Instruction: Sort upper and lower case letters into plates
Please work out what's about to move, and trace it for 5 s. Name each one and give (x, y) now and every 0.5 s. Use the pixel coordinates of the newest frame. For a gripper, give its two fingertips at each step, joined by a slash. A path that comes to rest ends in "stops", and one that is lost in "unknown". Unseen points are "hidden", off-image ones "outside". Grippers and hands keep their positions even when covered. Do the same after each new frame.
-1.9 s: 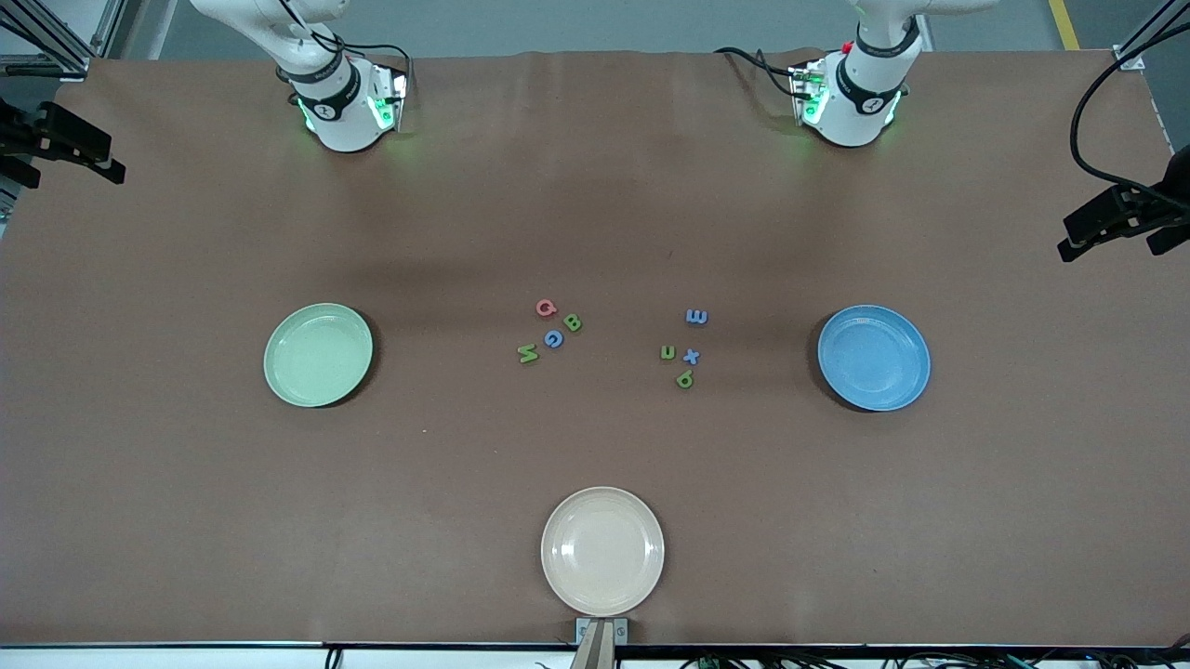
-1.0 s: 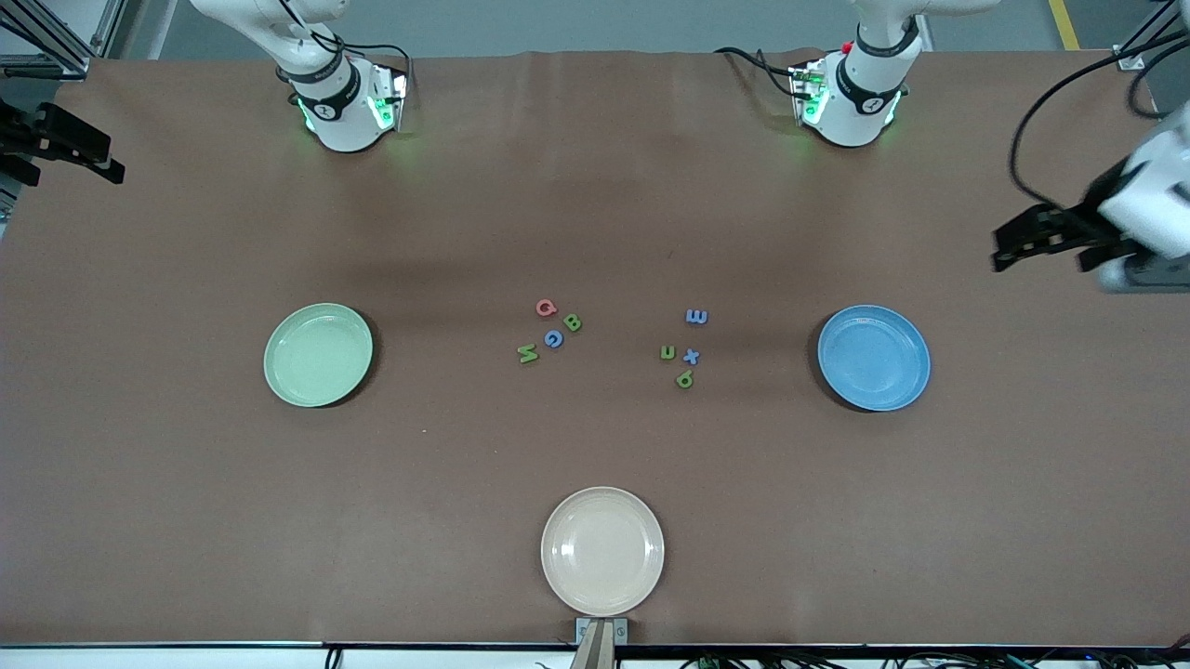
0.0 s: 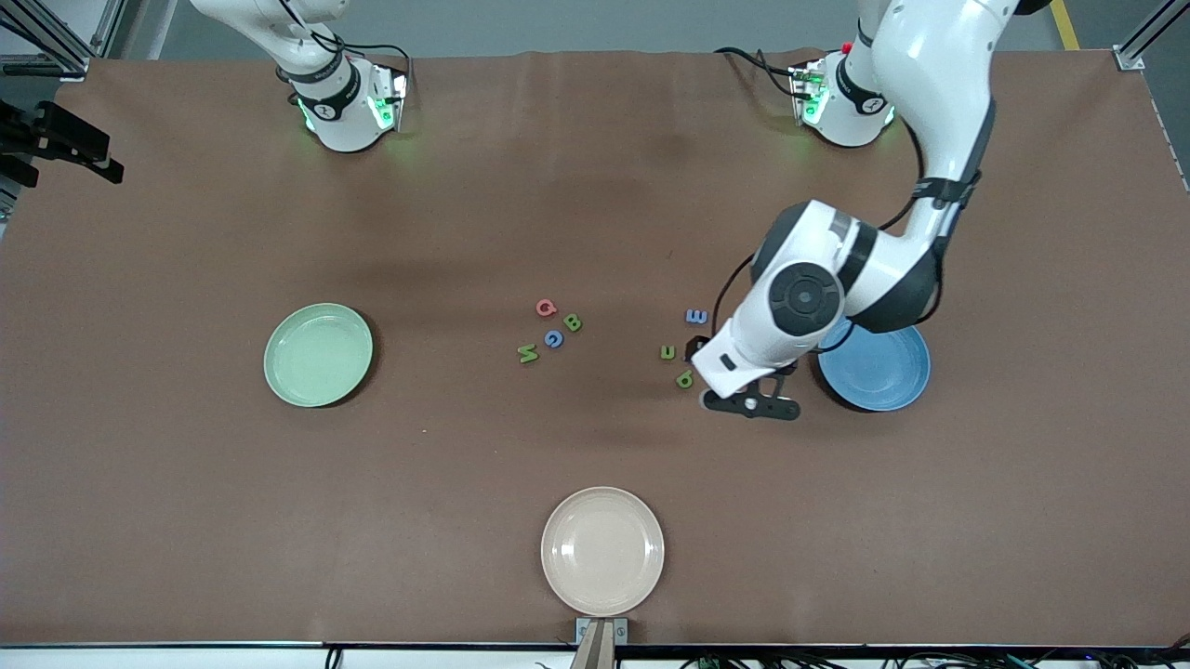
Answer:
robot's left gripper: (703, 361)/(758, 368) (682, 371)/(731, 381) (682, 367)/(720, 377) (673, 375)/(710, 385) (676, 371)/(708, 381) (676, 372)/(705, 381) (678, 372)/(701, 380) (682, 374)/(696, 379) (683, 375)/(697, 379) (738, 385)/(753, 388) (820, 358)/(835, 360)
robot's right gripper: (42, 180)/(120, 176) (42, 180)/(120, 176) (42, 180)/(121, 176) (42, 180)/(121, 176) (42, 180)/(121, 176) (43, 179)/(122, 175) (35, 181)/(114, 177) (67, 242)/(138, 241) (120, 284)/(184, 295) (304, 292)/(352, 328) (419, 310)/(448, 355)

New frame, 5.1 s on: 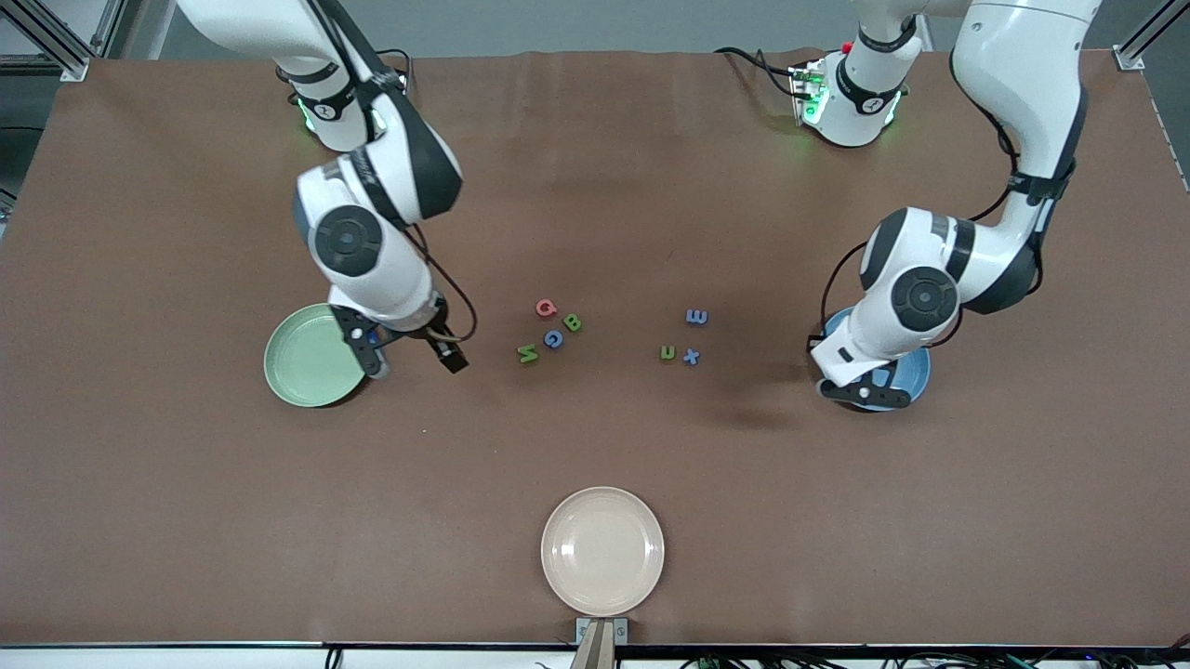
robot's left gripper: (829, 354)/(845, 356) (882, 346)/(898, 348) (891, 346)/(906, 348) (886, 348)/(901, 350) (873, 353)/(906, 358) (789, 347)/(840, 355) (714, 339)/(760, 356) (686, 342)/(730, 361) (677, 343)/(716, 361) (679, 346)/(710, 359) (686, 351)/(706, 359)
robot's right gripper: (434, 314)/(461, 359) (494, 319)/(514, 360) (505, 326)/(522, 364) (520, 328)/(535, 361) (523, 339)/(534, 362) (518, 349)/(525, 363) (473, 353)/(482, 366) (373, 331)/(384, 342) (322, 322)/(335, 331) (318, 324)/(330, 332) (300, 320)/(335, 341)

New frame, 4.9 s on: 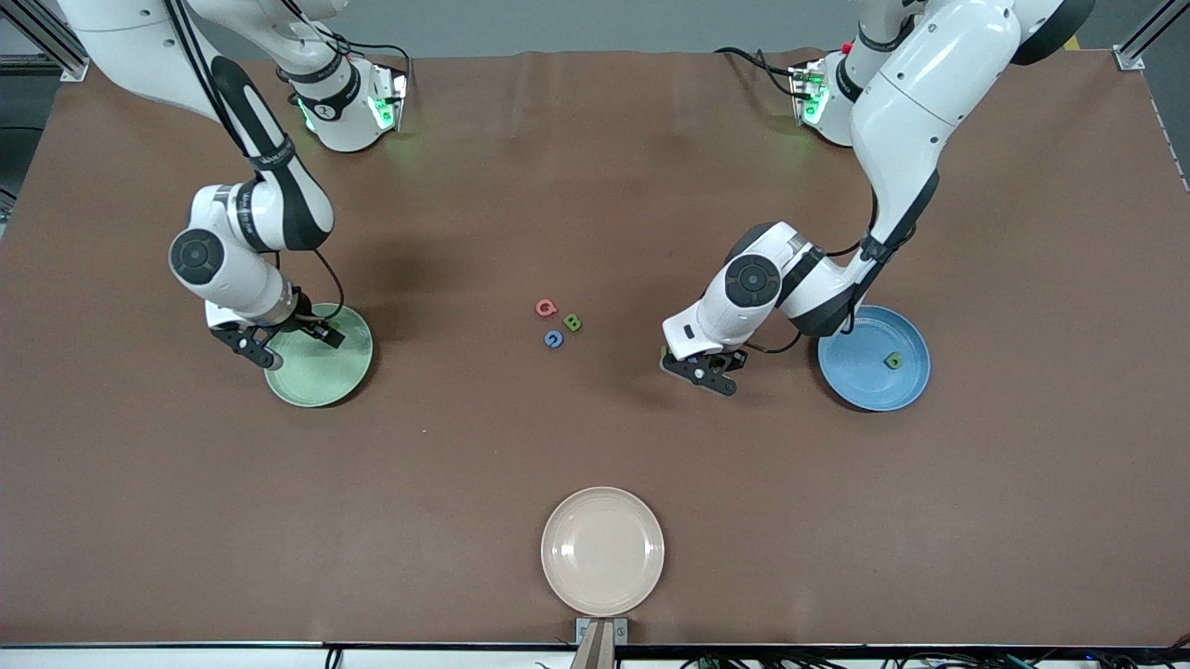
robot's left gripper: (685, 350)/(707, 359) (689, 353)/(705, 359) (688, 354)/(702, 357) (711, 354)/(725, 357) (791, 353)/(806, 354) (862, 326)/(878, 329) (888, 326)/(902, 329) (880, 329)/(894, 333) (869, 337)/(901, 347) (810, 336)/(860, 351) (708, 323)/(758, 328)
robot's right gripper: (305, 322)/(336, 341) (351, 307)/(391, 337) (472, 288)/(503, 322) (509, 289)/(532, 326) (521, 291)/(541, 324) (533, 292)/(547, 319) (542, 300)/(550, 315) (524, 308)/(533, 323) (428, 318)/(441, 331) (342, 316)/(355, 327) (336, 328)/(349, 338)

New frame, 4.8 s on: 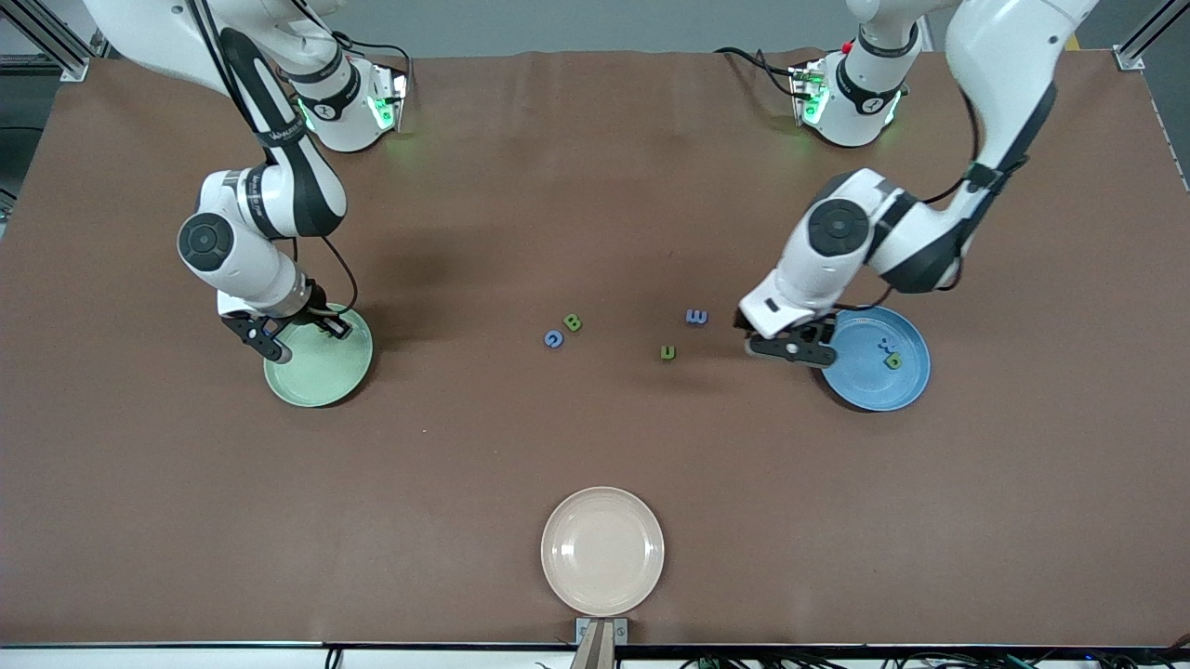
robot's left gripper: (748, 330)/(799, 338) (682, 315)/(730, 318) (675, 312)/(722, 313) (676, 313)/(715, 312) (680, 310)/(709, 310) (682, 310)/(702, 311) (705, 326)/(725, 326) (794, 331)/(816, 332) (857, 327)/(879, 330) stops
robot's right gripper: (333, 322)/(346, 332) (341, 329)/(355, 339) (326, 321)/(358, 345) (333, 326)/(371, 357) (346, 324)/(384, 355) (349, 326)/(388, 357) (373, 333)/(411, 365) (472, 315)/(506, 349) (498, 313)/(530, 346) (522, 314)/(553, 347) (532, 316)/(563, 348)

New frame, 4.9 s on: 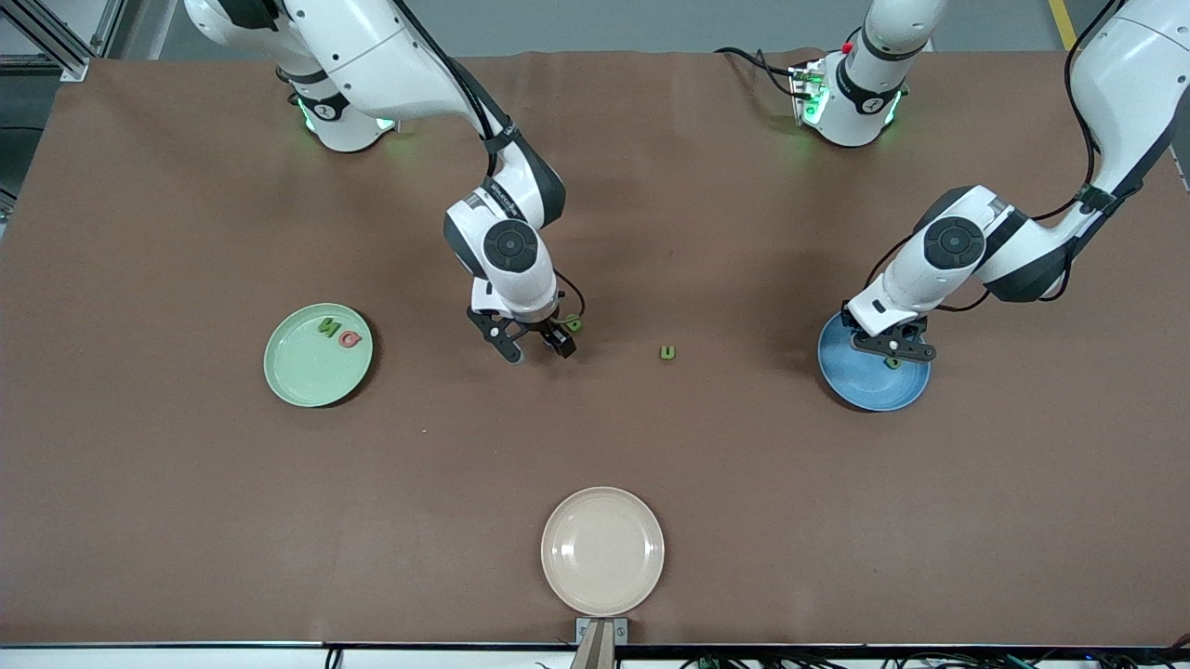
robot's left gripper: (856, 323)/(879, 327) (842, 331)/(893, 338) (740, 338)/(792, 338) (657, 337)/(706, 332) (637, 347)/(684, 343) (647, 348)/(682, 345) (652, 347)/(682, 345) (659, 349)/(683, 347) (662, 349)/(677, 348) (672, 352)/(686, 350) (733, 353)/(748, 353)
robot's right gripper: (531, 316)/(561, 349) (534, 316)/(564, 348) (536, 324)/(559, 346) (544, 330)/(557, 343) (516, 345)/(528, 356) (395, 354)/(410, 363) (321, 361)/(337, 367) (289, 351)/(304, 356) (288, 351)/(306, 357) (280, 341)/(323, 356) (392, 314)/(431, 339)

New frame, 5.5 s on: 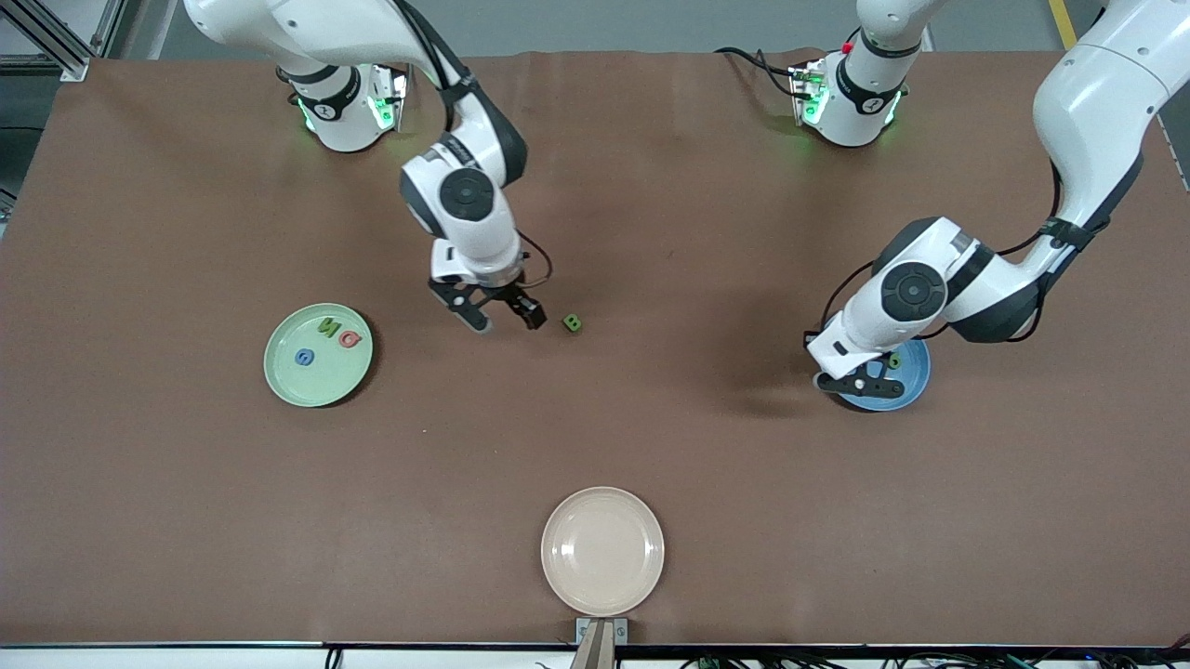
robot's left gripper: (824, 348)/(838, 349) (854, 359)/(868, 361) (863, 361)/(877, 364) (858, 362)/(877, 365) (847, 363)/(897, 370) (856, 363)/(909, 367) (869, 363)/(922, 365) (886, 351)/(938, 356) (922, 334)/(977, 340) (960, 318)/(1018, 319) (987, 312)/(1044, 310)
robot's right gripper: (496, 294)/(530, 324) (544, 306)/(577, 335) (548, 317)/(578, 343) (552, 316)/(579, 340) (560, 313)/(585, 336) (568, 318)/(580, 329) (499, 337)/(513, 348) (347, 352)/(364, 359) (296, 365)/(312, 370) (316, 370)/(332, 375) (306, 370)/(334, 377)

